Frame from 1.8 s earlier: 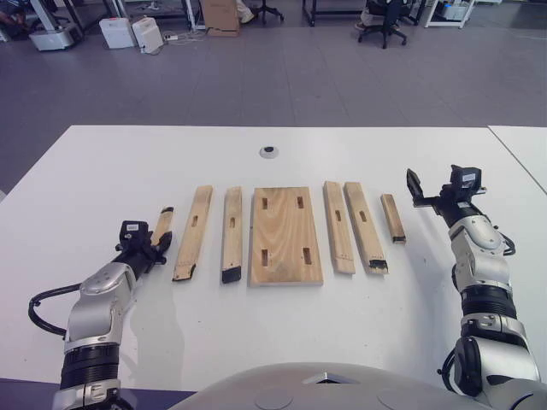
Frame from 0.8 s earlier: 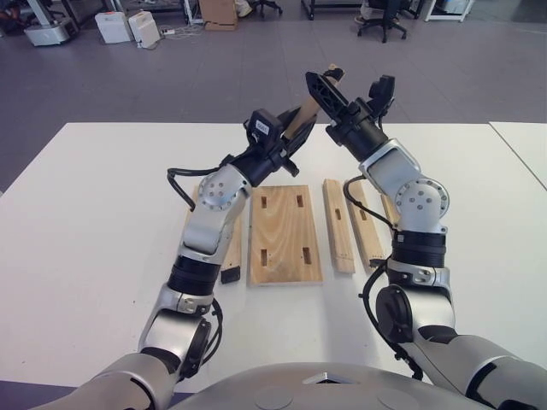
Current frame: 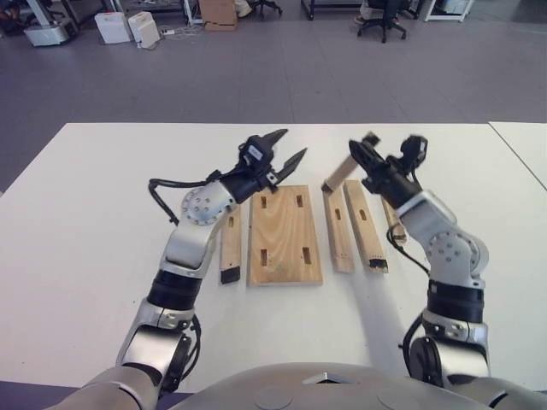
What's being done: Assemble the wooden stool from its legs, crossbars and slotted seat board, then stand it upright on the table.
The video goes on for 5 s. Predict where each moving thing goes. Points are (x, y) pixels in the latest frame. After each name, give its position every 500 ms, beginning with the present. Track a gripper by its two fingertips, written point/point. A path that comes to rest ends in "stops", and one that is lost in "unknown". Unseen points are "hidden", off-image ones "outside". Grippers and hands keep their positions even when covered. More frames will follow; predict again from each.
short wooden crossbar: (350, 163) (359, 193) (356, 197) (358, 196) (360, 195) (360, 187) (349, 154) (315, 157) (275, 178) (241, 211) (259, 217)
slotted wooden leg: (339, 226) (339, 226) (350, 227) (352, 225) (354, 224) (350, 215) (326, 180) (288, 176) (245, 195) (203, 219) (213, 211)
slotted wooden leg: (366, 227) (366, 227) (374, 225) (378, 225) stops
left gripper: (288, 129)/(307, 148) (215, 126)/(244, 134) (210, 131)/(238, 138) (210, 133)/(238, 139) (210, 135)/(238, 142) (222, 139)/(247, 145) (265, 147)/(278, 143) (267, 150)/(283, 143) (225, 167)/(239, 161) (185, 195)/(199, 188) (200, 190)/(220, 182)
right gripper: (350, 141)/(364, 143) (360, 173)/(373, 174) (349, 180)/(363, 179) (343, 203)/(360, 197) (340, 223)/(359, 213) (342, 222)/(362, 212) (324, 194)/(344, 181) (298, 198)/(316, 180) (300, 218)/(315, 197) (314, 266)/(326, 247) (307, 264)/(319, 245)

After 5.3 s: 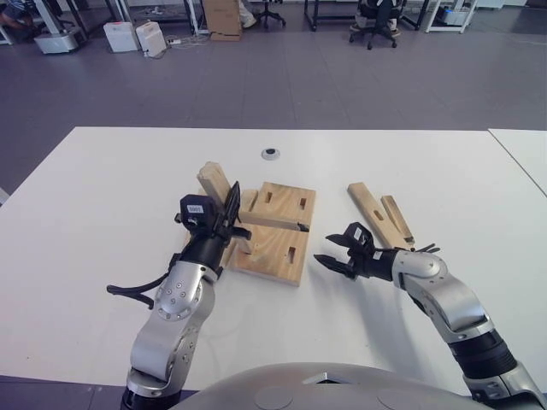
short wooden crossbar: (271, 222) (289, 228) (304, 232) (304, 232) (304, 232) (304, 232) (304, 232) (304, 232) (340, 208) stops
slotted wooden leg: (231, 235) (229, 234) (228, 233) (228, 229) (246, 189) (312, 89) (363, 169) (382, 228) (393, 196) (376, 196) (380, 197)
slotted wooden seat board: (277, 233) (287, 236) (296, 238) (296, 238) (296, 238) (296, 238) (296, 238) (296, 238) (315, 222) stops
slotted wooden leg: (226, 208) (241, 219) (253, 227) (253, 227) (253, 227) (253, 227) (253, 227) (253, 227) (297, 210) stops
left gripper: (216, 190)/(238, 181) (233, 163)/(261, 166) (240, 156)/(272, 168) (215, 217)/(242, 224) (227, 199)/(249, 204) (260, 103)/(287, 119) (236, 109)/(267, 132) (221, 97)/(265, 121) (243, 97)/(288, 120) (281, 106)/(326, 134) (289, 104)/(335, 134)
right gripper: (313, 255)/(325, 237) (338, 219)/(354, 204) (360, 190)/(379, 177) (364, 187)/(383, 176) (346, 148)/(366, 140) (318, 20)/(343, 20) (377, 118)/(397, 122) (397, 179)/(415, 186) (398, 147)/(415, 149) (372, 152)/(385, 149) (356, 174)/(377, 167)

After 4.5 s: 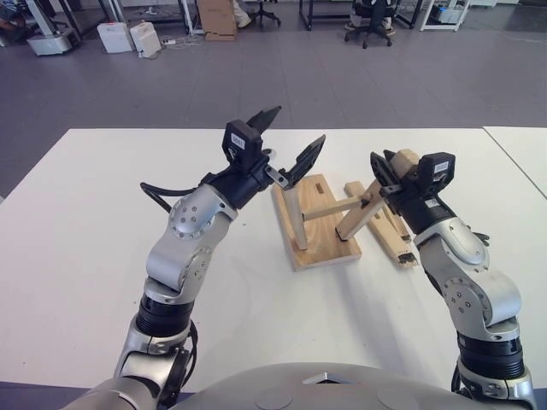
short wooden crossbar: (336, 208) (339, 210) (340, 211) (341, 210) (341, 207) (290, 234) (276, 244) (255, 205) (255, 182) (277, 166) (291, 155)
slotted wooden leg: (376, 196) (380, 197) (382, 198) (383, 197) (383, 194) (336, 242) (322, 259) (255, 232) (229, 198) (244, 172) (258, 152)
slotted wooden seat board: (314, 222) (316, 222) (316, 220) (315, 218) (315, 214) (300, 237) (297, 246) (299, 239) (294, 237) (301, 235) (299, 226)
slotted wooden leg: (295, 210) (299, 210) (302, 209) (302, 207) (302, 206) (246, 214) (232, 216) (249, 173) (269, 155) (305, 149) (325, 146)
left gripper: (281, 106)/(326, 134) (289, 104)/(335, 134) (293, 104)/(339, 137) (294, 108)/(335, 143) (232, 66)/(275, 87) (207, 192)/(234, 221) (235, 241)/(252, 278) (217, 203)/(239, 236) (214, 191)/(235, 225) (238, 195)/(259, 224) (227, 169)/(254, 192)
right gripper: (372, 152)/(385, 149) (356, 174)/(377, 167) (356, 170)/(381, 160) (378, 127)/(402, 118) (390, 118)/(413, 113) (346, 176)/(365, 164) (331, 199)/(343, 178) (352, 216)/(355, 193) (332, 204)/(339, 182) (339, 207)/(347, 192) (392, 206)/(414, 203)

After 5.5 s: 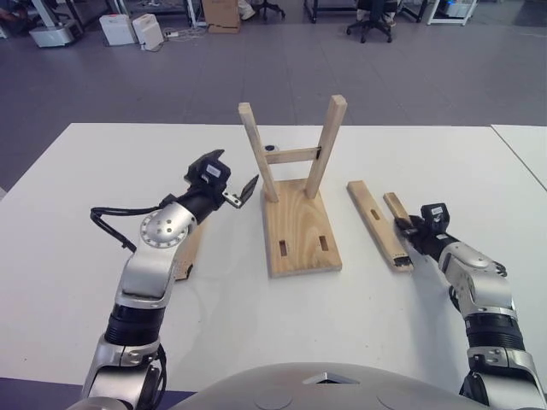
slotted wooden leg: (191, 231) (191, 231) (191, 231) (191, 231) (192, 231) (186, 233) (175, 235) (172, 233) (173, 232) (199, 41) (285, 44)
short wooden crossbar: (402, 216) (334, 31) (316, 37) (178, 141) (160, 194) (168, 202) (164, 203) (162, 202) (163, 202) (144, 22) (240, 25)
left gripper: (224, 149)/(259, 174) (270, 3)/(304, 0) (271, 1)/(299, 0) (166, 128)/(180, 122) (149, 184)/(160, 178) (156, 193)/(169, 187) (155, 197)/(172, 192) (159, 205)/(181, 203) (160, 231)/(181, 232) (175, 80)/(209, 84) (248, 82)/(280, 93)
right gripper: (395, 219)/(411, 215) (327, 51)/(353, 27) (302, 54)/(327, 23) (346, 127)/(370, 106) (362, 165)/(381, 152) (359, 172)/(379, 158) (358, 174)/(377, 159) (356, 176)/(374, 161) (353, 175)/(371, 161) (306, 0)/(333, 0) (316, 0)/(344, 0)

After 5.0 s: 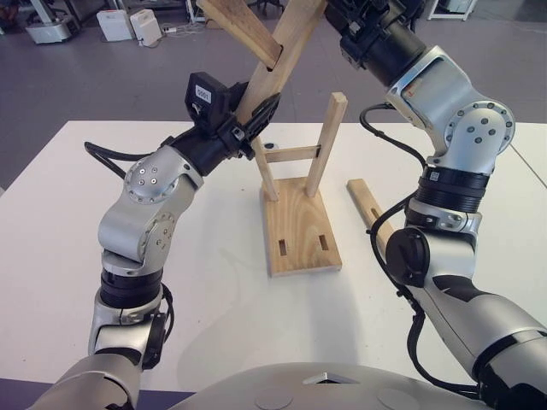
short wooden crossbar: (291, 155) (291, 155) (292, 154) (293, 154) (295, 153) (302, 151) (308, 148) (314, 146) stops
slotted wooden leg: (285, 44) (308, 58) (337, 107) (367, 155) (391, 194) (391, 192) stops
slotted wooden leg: (258, 152) (258, 152) (260, 153) (261, 154) (264, 154) (271, 151) (277, 148) (283, 146) stops
slotted wooden seat board: (299, 226) (299, 226) (302, 225) (305, 225) (309, 223) (315, 220) (320, 218) (325, 215) stops
slotted wooden leg: (325, 146) (325, 146) (325, 145) (325, 144) (326, 142) (333, 140) (339, 138) (344, 136) stops
slotted wooden leg: (380, 225) (380, 225) (380, 225) (380, 225) (380, 225) (380, 225) (380, 225) (380, 225) (379, 221) (392, 204) (438, 123)
short wooden crossbar: (240, 25) (266, 40) (297, 94) (327, 149) (352, 193) (350, 195) (348, 198) stops
left gripper: (248, 82)/(280, 93) (264, 92)/(293, 108) (260, 130)/(291, 150) (257, 168)/(290, 192) (254, 197)/(288, 225) (252, 193)/(286, 220) (250, 189)/(285, 214) (249, 185)/(284, 210) (252, 184)/(287, 210) (255, 156)/(294, 182) (261, 33)/(318, 57)
right gripper: (316, 0)/(344, 0) (316, 0)/(344, 0) (346, 55)/(371, 56) (377, 110)/(399, 113) (399, 159)/(419, 162) (390, 183)/(412, 184) (381, 208)/(404, 206) (374, 227)/(397, 222) (373, 224)/(394, 219) (382, 215)/(408, 208) (425, 145)/(454, 138)

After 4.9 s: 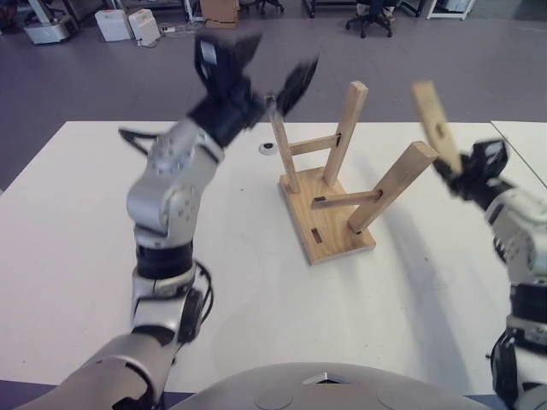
slotted wooden leg: (391, 189) (391, 189) (391, 189) (391, 189) (369, 194) (347, 198) (342, 197) (345, 198) (366, 197) (368, 197) (373, 198)
slotted wooden leg: (283, 146) (283, 146) (283, 146) (283, 146) (279, 142) (275, 137) (274, 137) (283, 136) (286, 138) stops
slotted wooden seat board: (325, 215) (325, 215) (325, 215) (325, 215) (313, 214) (300, 213) (298, 213) (302, 213) (313, 214) stops
slotted wooden leg: (344, 136) (344, 136) (344, 136) (344, 136) (343, 138) (340, 139) (339, 141) (347, 142) (352, 139) (352, 139) (356, 136)
slotted wooden leg: (440, 136) (427, 70) (415, 4) (264, 83) (221, 165) (235, 192) (248, 188) (259, 184) (276, 190) (276, 190) (281, 191)
short wooden crossbar: (347, 200) (347, 200) (347, 200) (347, 200) (323, 200) (301, 199) (296, 198) (302, 197) (318, 201) (320, 202) (325, 203)
left gripper: (261, 33)/(318, 57) outside outside (175, 86)/(192, 78) (193, 141)/(207, 133) (212, 170)/(226, 162) (229, 165)/(249, 157) (248, 172)/(272, 172) (250, 143)/(277, 152) (284, 98)/(301, 112) (283, 58)/(300, 70)
right gripper: (433, 161)/(460, 154) (394, 80)/(431, 77) (355, 0)/(402, 0) (408, 84)/(446, 73) (375, 189)/(396, 171) (333, 239)/(347, 218) (330, 232)/(345, 211) (330, 230)/(347, 209) (403, 146)/(433, 132) (350, 110)/(373, 100) (382, 53)/(411, 39)

